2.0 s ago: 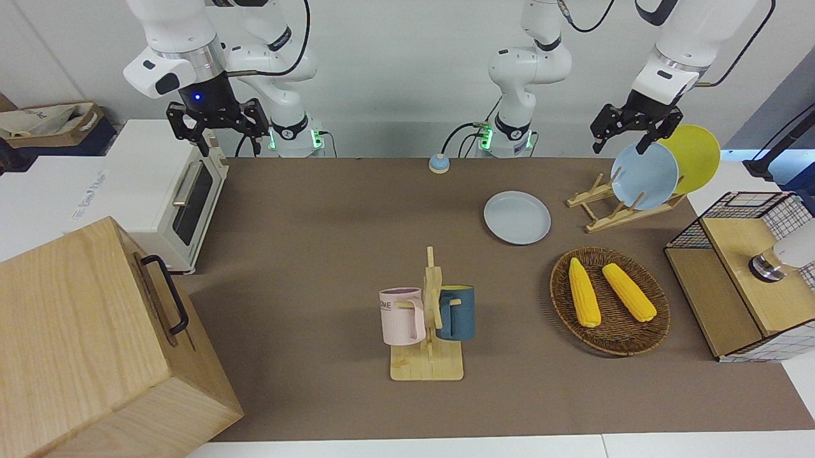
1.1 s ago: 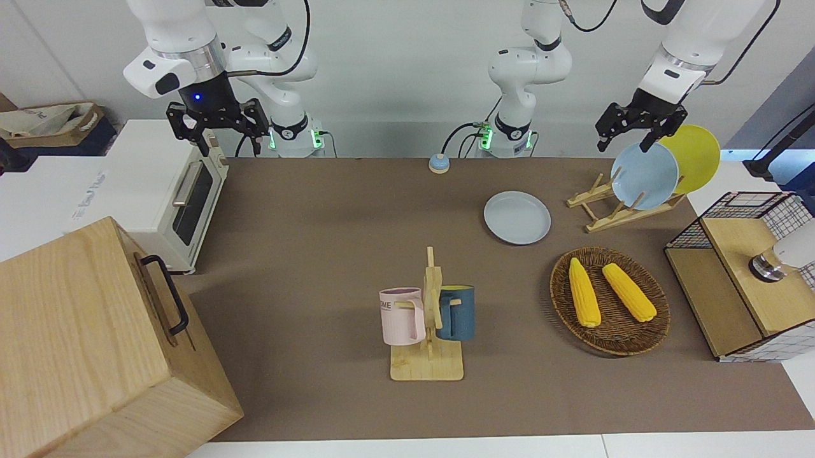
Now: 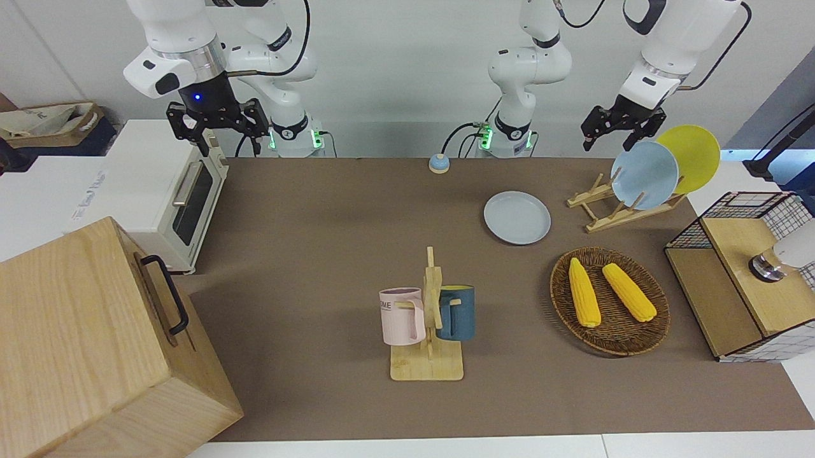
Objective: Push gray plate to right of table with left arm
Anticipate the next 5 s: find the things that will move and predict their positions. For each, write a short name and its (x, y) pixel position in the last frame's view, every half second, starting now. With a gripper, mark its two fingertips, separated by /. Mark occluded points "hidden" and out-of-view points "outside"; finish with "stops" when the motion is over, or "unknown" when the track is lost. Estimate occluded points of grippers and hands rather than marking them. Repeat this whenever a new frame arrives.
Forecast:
right gripper: (587, 149)/(627, 150) (566, 172)/(601, 172) (553, 189)/(586, 187) (546, 199)/(578, 198) (539, 209)/(570, 207) (534, 212)/(565, 212) (533, 213)/(563, 212) (535, 214)/(558, 213) (538, 215)/(551, 214) stops

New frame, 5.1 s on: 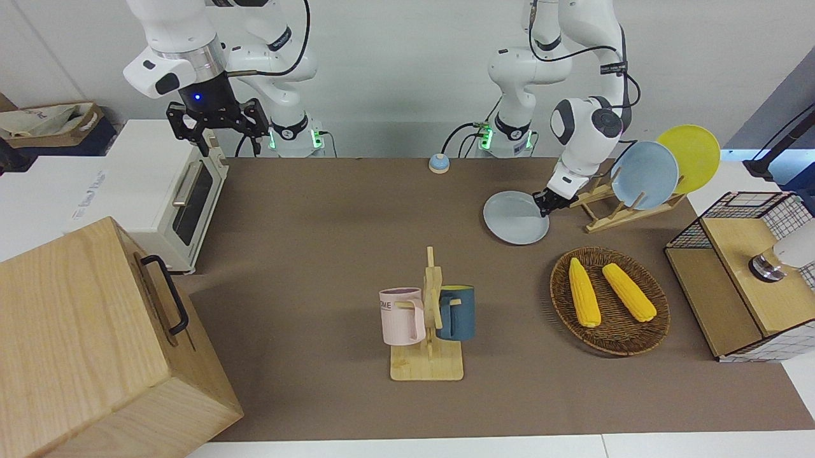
gray plate: (516, 218) (507, 218) (498, 219) (483, 218) (463, 216) (440, 217) (411, 216) (396, 216) (379, 215) (370, 216) (363, 218)
right gripper: (541, 215)/(545, 215) (532, 216)/(536, 216) (523, 216)/(527, 216) (509, 215)/(512, 215) (490, 214)/(494, 214) (465, 214)/(469, 214) (437, 211)/(441, 211) (422, 210)/(425, 211) (406, 210)/(409, 210) (396, 211)/(400, 211) (390, 212)/(394, 212)

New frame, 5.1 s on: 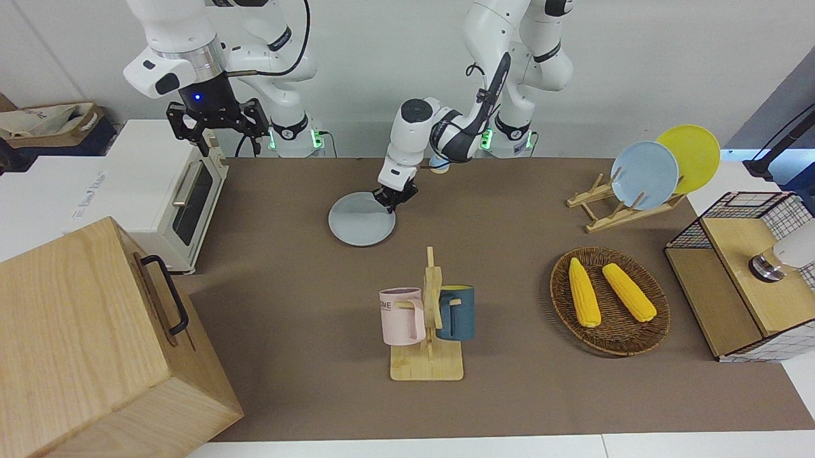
right gripper: (388, 212)/(392, 212) (383, 215)/(397, 212) (377, 216)/(403, 211) (379, 215)/(410, 209) (401, 213)/(435, 207) (456, 207)/(492, 201) (516, 198)/(555, 193) (557, 188)/(597, 184) (570, 180)/(611, 177) (583, 171)/(624, 170) (592, 165)/(634, 165)

